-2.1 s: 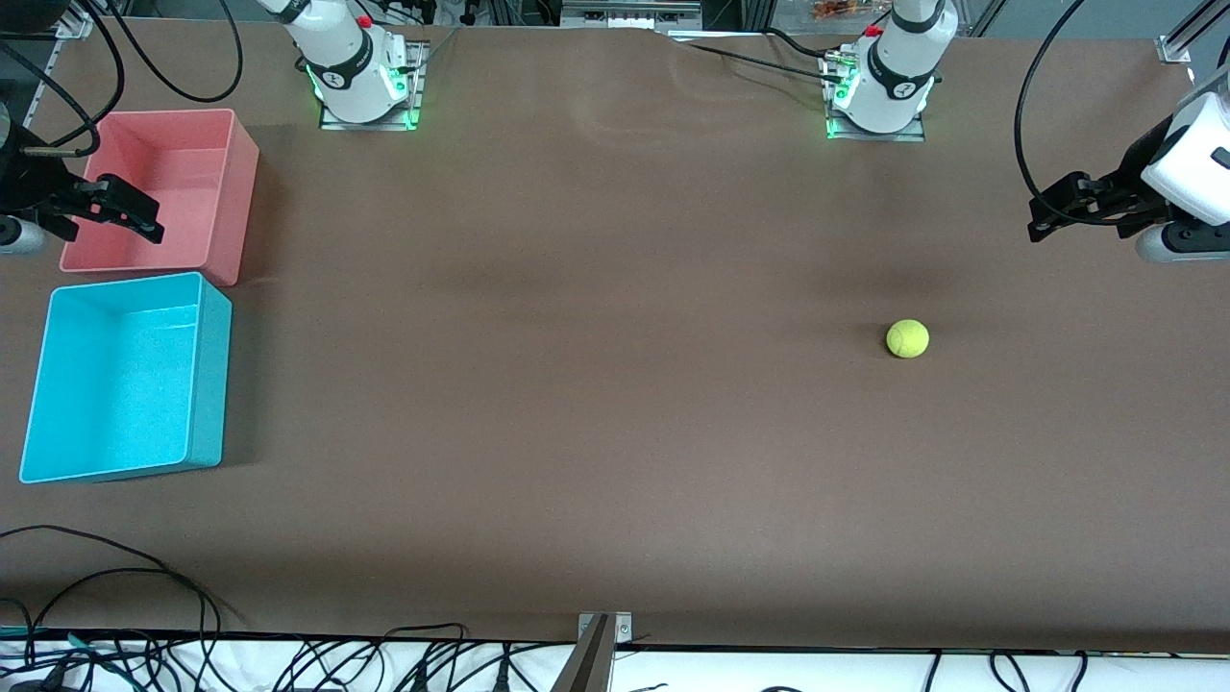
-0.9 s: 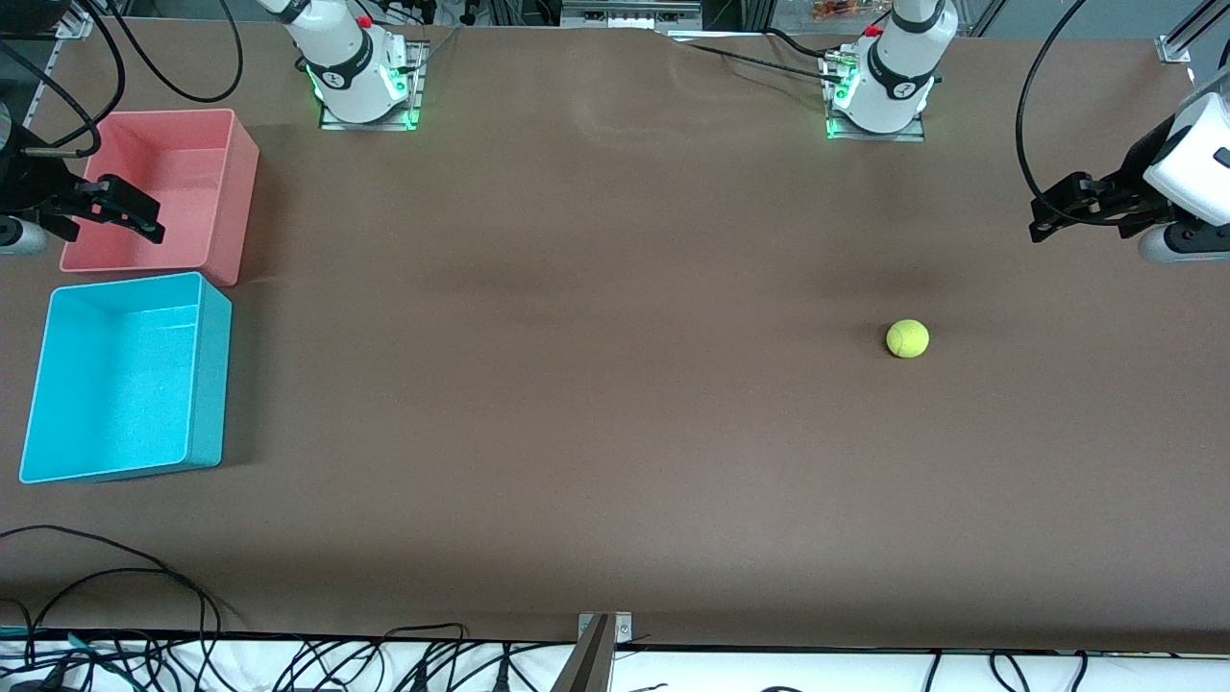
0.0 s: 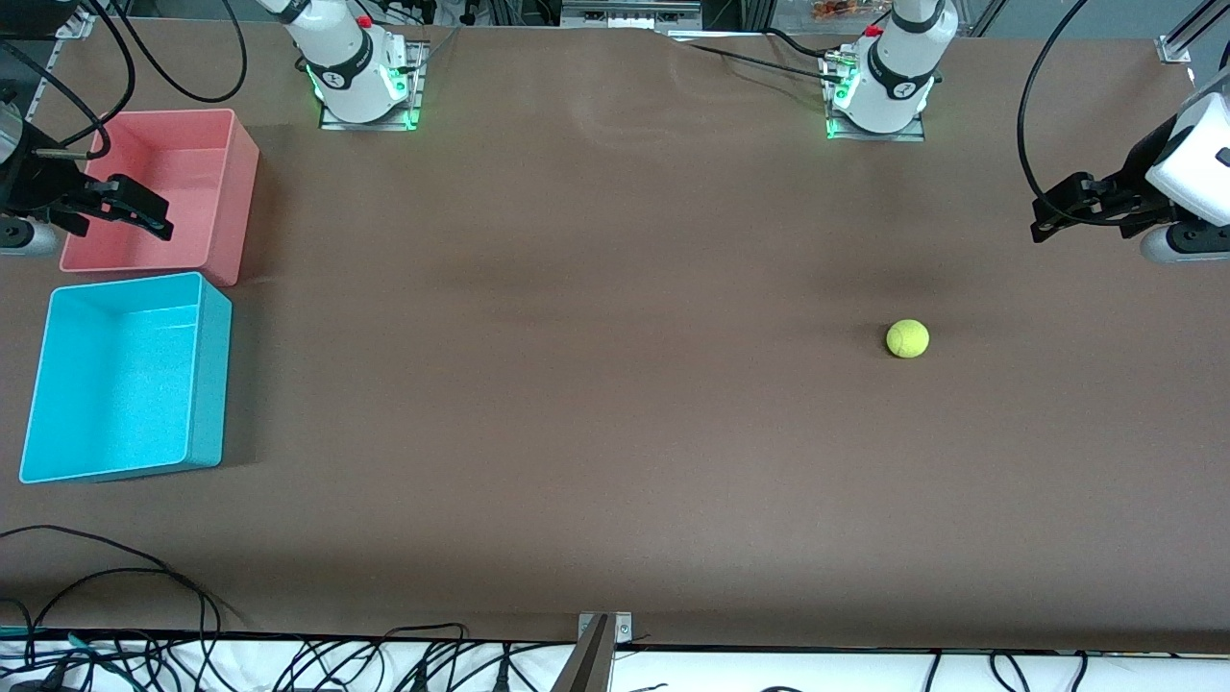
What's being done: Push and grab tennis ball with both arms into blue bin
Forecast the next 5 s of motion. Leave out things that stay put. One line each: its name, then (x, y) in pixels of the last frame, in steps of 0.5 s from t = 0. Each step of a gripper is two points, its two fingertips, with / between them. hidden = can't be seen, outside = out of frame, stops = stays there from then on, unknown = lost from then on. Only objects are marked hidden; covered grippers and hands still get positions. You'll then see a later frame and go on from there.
robot's left gripper: (1038, 232)/(1119, 228) (1038, 232)/(1119, 228) (1038, 232)/(1119, 228) (1038, 232)/(1118, 228) (1038, 232)/(1118, 228) (1035, 236)/(1115, 232) (1035, 249)/(1112, 244) (1028, 270)/(1101, 264) (1003, 282)/(1071, 276) (979, 305)/(1041, 299) (968, 309)/(1000, 306)

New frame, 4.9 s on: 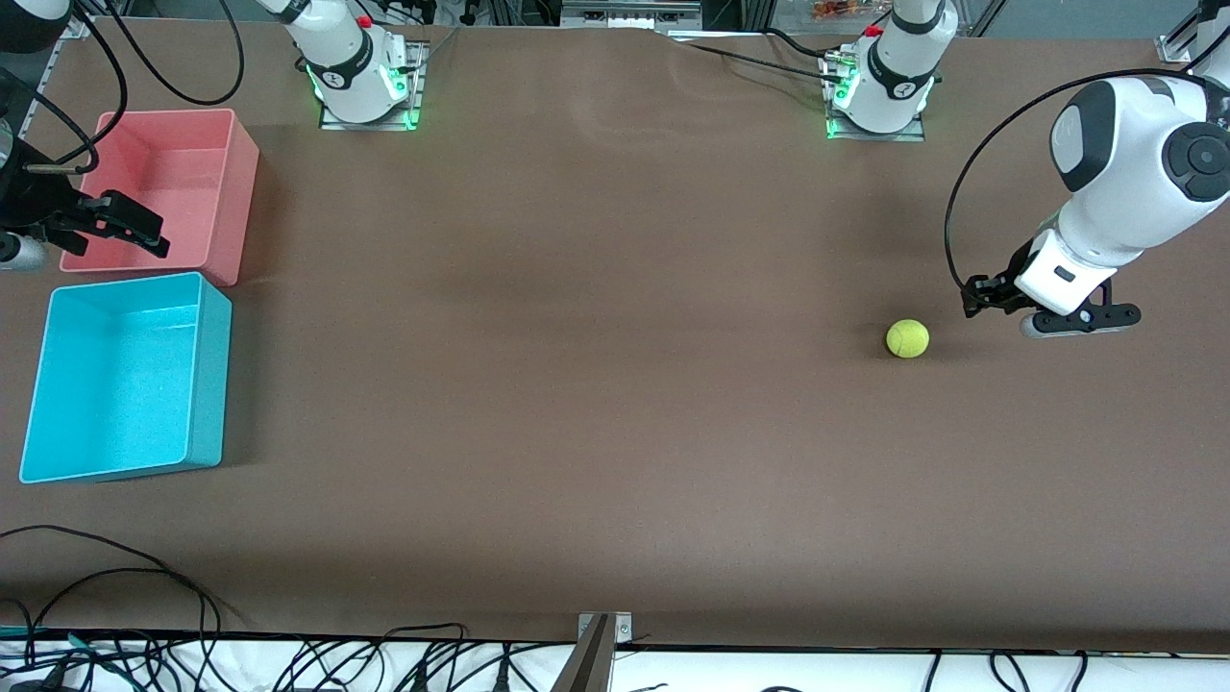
yellow tennis ball: (907, 338) (907, 338) (907, 338) (907, 338) (907, 338) (907, 338) (907, 338) (907, 338) (907, 338) (907, 338) (834, 337)
robot's left gripper: (967, 309)/(1004, 306) (978, 302)/(978, 302) (976, 302)/(977, 302) (985, 322)/(985, 322) (973, 327)/(974, 327) (973, 328)/(974, 328) (964, 333)/(965, 334) (960, 345)/(960, 345) (956, 346)/(957, 347) (946, 344)/(946, 344) (929, 343)/(929, 343)

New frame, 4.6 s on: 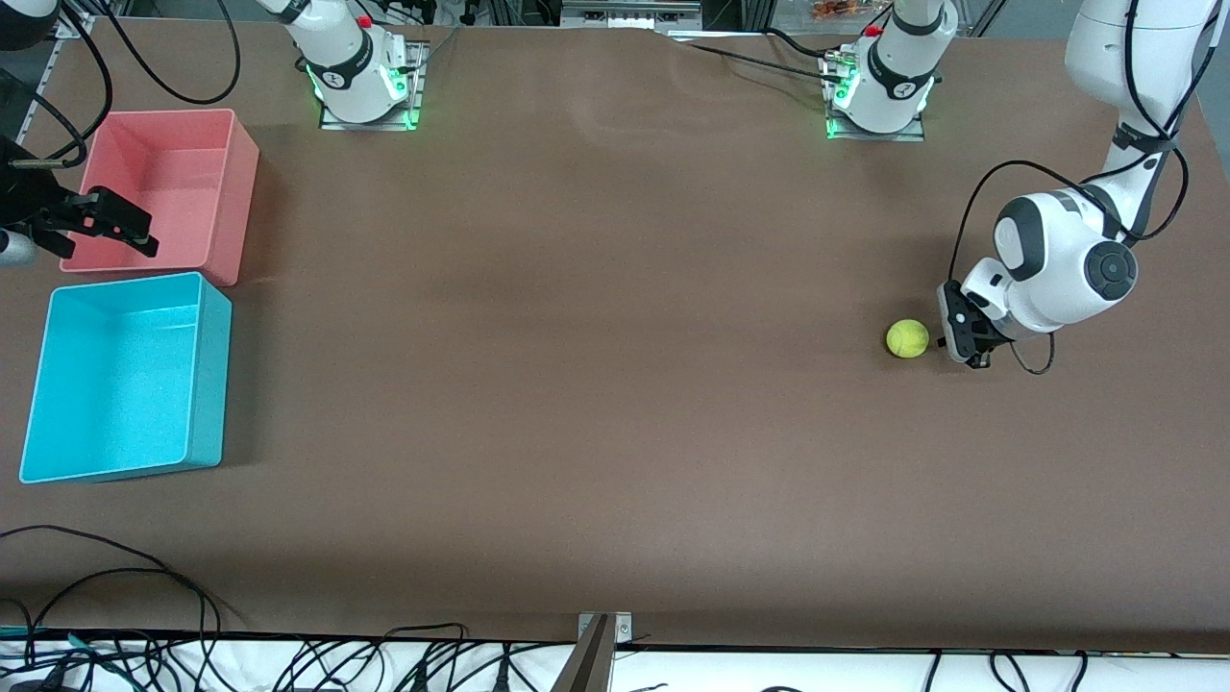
yellow tennis ball: (907, 338) (822, 336) (737, 334) (652, 333) (542, 331) (449, 332) (384, 338) (322, 345) (272, 355) (243, 361) (239, 362)
robot's left gripper: (944, 343)/(944, 343) (922, 343)/(922, 343) (823, 343)/(823, 343) (874, 355)/(879, 363) (904, 332)/(935, 370) (937, 323)/(979, 366) (959, 313)/(1005, 355) (986, 298)/(1037, 338) (1005, 286)/(1060, 325) (1026, 269)/(1088, 307) (1059, 244)/(1130, 277)
robot's right gripper: (75, 251)/(151, 250) (75, 251)/(151, 250) (75, 250)/(151, 249) (76, 250)/(152, 248) (82, 250)/(157, 248) (103, 252)/(179, 248) (140, 253)/(214, 245) (169, 267)/(240, 258) (226, 305)/(289, 295) (239, 324)/(300, 312) (224, 344)/(276, 320)

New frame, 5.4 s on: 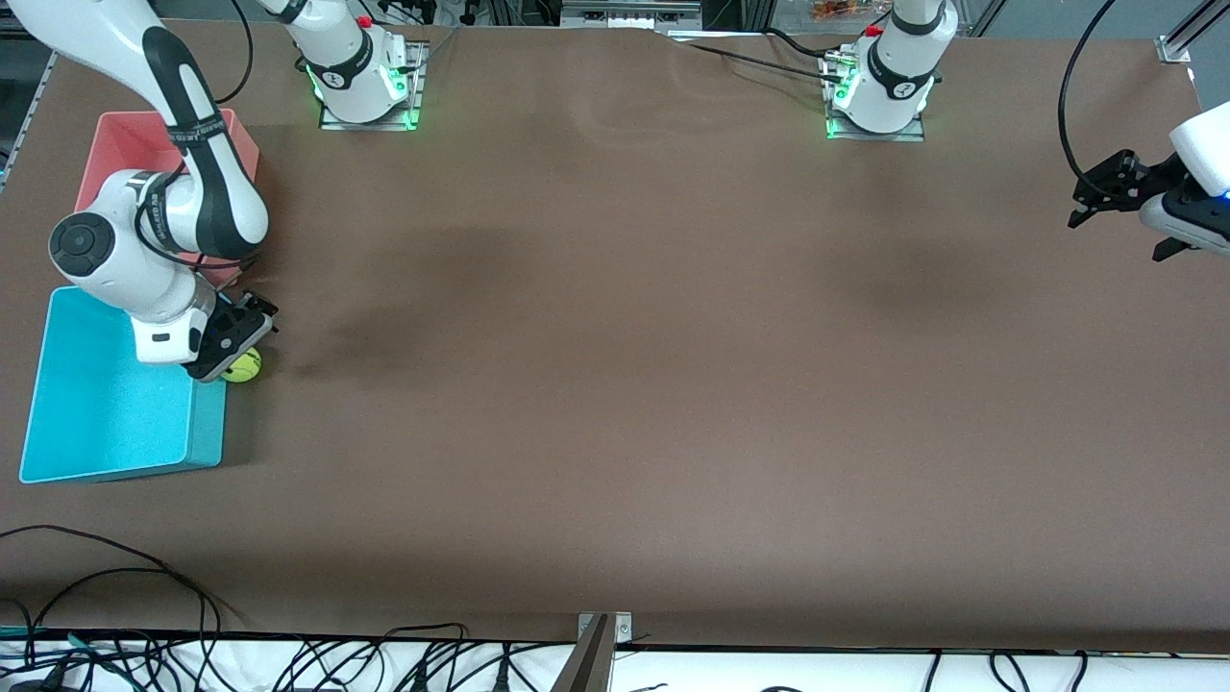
yellow tennis ball: (240, 363) (240, 363) (240, 363) (240, 363) (244, 363) (263, 369) (198, 334) (141, 319) (146, 323) (158, 325) (168, 328)
robot's left gripper: (1076, 220)/(1153, 250) (1084, 201)/(1167, 229) (1056, 194)/(1142, 211) (1062, 184)/(1150, 188) (1036, 191)/(1118, 192) (1029, 199)/(1110, 200) stops
robot's right gripper: (227, 367)/(269, 330) (235, 387)/(263, 343) (230, 388)/(254, 342) (230, 383)/(252, 338) (236, 380)/(251, 348) (254, 389)/(271, 355) (187, 353)/(215, 319) (128, 337)/(157, 305) (138, 341)/(162, 310) (153, 342)/(173, 311) (159, 346)/(182, 311)

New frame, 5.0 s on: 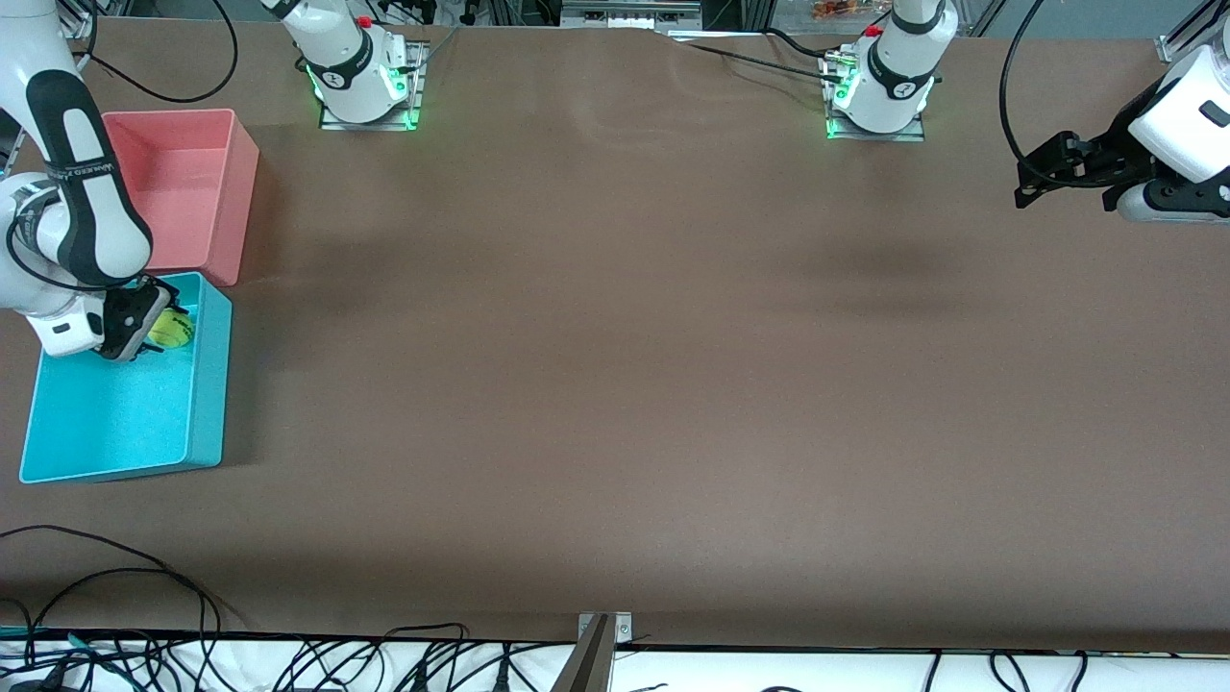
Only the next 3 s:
robot's right gripper: (157, 347)/(180, 312) (127, 367)/(162, 322) (162, 322)/(216, 277) (181, 305)/(243, 272) (155, 285)/(224, 258) (124, 252)/(198, 246) (76, 232)/(158, 229)

